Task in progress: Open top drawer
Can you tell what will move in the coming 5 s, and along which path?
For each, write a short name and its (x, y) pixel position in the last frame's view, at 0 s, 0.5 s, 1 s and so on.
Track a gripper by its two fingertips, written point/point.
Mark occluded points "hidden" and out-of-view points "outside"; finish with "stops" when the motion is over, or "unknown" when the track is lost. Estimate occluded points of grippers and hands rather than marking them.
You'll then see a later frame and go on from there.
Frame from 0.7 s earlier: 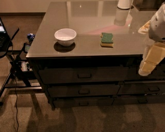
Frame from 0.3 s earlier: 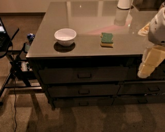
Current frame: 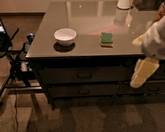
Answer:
robot gripper: (135, 86)/(133, 43) (122, 94)/(121, 55) (114, 97)/(115, 60) (109, 98)/(111, 62) (102, 97)/(105, 65) (96, 95)/(100, 67) (93, 93)/(98, 69) (91, 91)/(96, 69) (90, 89)/(95, 69) (88, 89)/(93, 69) (89, 90)/(94, 68)

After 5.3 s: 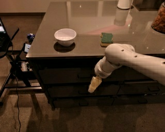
dark grey drawer: (84, 74) (84, 74) (84, 74) (84, 74) (84, 74) (84, 74) (84, 75) (84, 79) (85, 84) stops
robot gripper: (90, 92)/(96, 68) (93, 94)/(98, 67) (92, 94)/(97, 68) (90, 92)/(95, 68) (89, 91)/(93, 69) (89, 90)/(92, 69) (89, 94)/(91, 71) (90, 97)/(92, 74) (94, 102)/(94, 76) (94, 105)/(94, 79) (97, 110)/(95, 82)

